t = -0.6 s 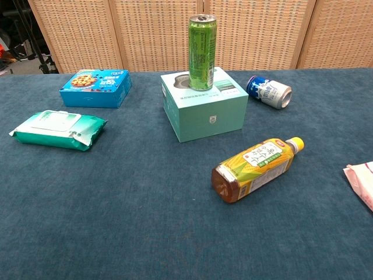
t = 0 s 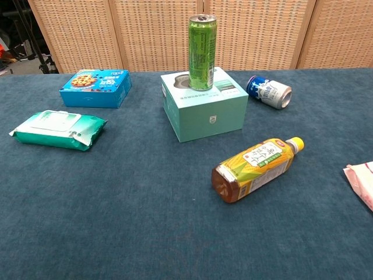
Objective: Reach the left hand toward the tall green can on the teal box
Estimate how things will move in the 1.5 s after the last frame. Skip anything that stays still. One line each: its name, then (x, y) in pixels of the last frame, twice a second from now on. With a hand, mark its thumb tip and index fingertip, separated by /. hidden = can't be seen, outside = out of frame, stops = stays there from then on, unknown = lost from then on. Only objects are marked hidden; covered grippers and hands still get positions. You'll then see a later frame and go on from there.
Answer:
left robot hand: outside outside (73, 86)/(100, 48) (136, 78)/(161, 41)

